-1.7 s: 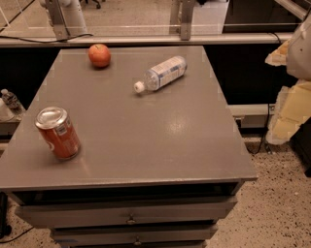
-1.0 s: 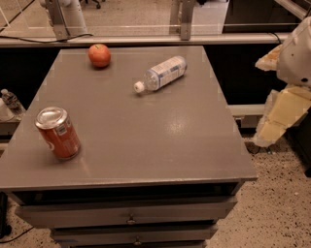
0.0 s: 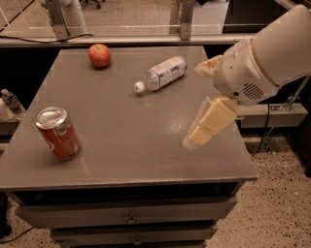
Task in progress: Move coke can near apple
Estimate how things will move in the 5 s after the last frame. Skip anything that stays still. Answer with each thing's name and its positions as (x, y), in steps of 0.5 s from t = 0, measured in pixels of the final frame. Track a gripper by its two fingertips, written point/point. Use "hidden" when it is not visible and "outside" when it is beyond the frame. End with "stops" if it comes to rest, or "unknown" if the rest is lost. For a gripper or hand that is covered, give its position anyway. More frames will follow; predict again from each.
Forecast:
red coke can: (58, 133) (58, 133) (58, 133) (58, 133) (58, 133) (58, 133) (58, 133) (58, 133) (58, 132) (65, 123) (72, 108)
robot gripper with yellow fingers: (187, 144)/(196, 69) (188, 143)/(198, 67) (173, 146)/(185, 72) (135, 150)/(151, 79) (101, 156)/(119, 86) (74, 161)/(93, 92) (57, 163)/(77, 95) (42, 161)/(62, 100) (43, 146)/(59, 111) (52, 136)/(68, 103) (61, 121)/(76, 88)

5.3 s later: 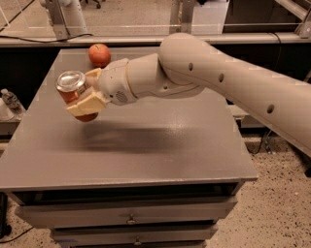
red coke can: (77, 96) (94, 87) (107, 76) (118, 64) (129, 52) (131, 45) (134, 43) (131, 43) (124, 43) (118, 46) (115, 48)
robot gripper with yellow fingers: (67, 109)/(81, 77) (85, 99)/(98, 68) (98, 87)/(111, 58) (109, 75)/(122, 48) (121, 62)/(133, 37) (124, 54)/(136, 30) (125, 50)/(138, 28) (123, 50)/(135, 28) (117, 51)/(128, 29) (110, 54)/(121, 32) (106, 55)/(118, 34)

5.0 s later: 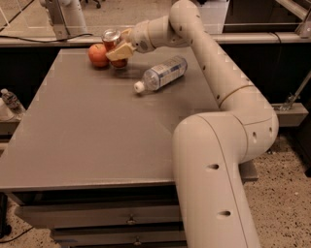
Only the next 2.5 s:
robot gripper with yellow fingers: (106, 55)/(118, 34) (106, 55)/(118, 34) (106, 55)/(119, 33) (108, 63)/(125, 30) (113, 66)/(130, 28) (121, 63)/(140, 21)

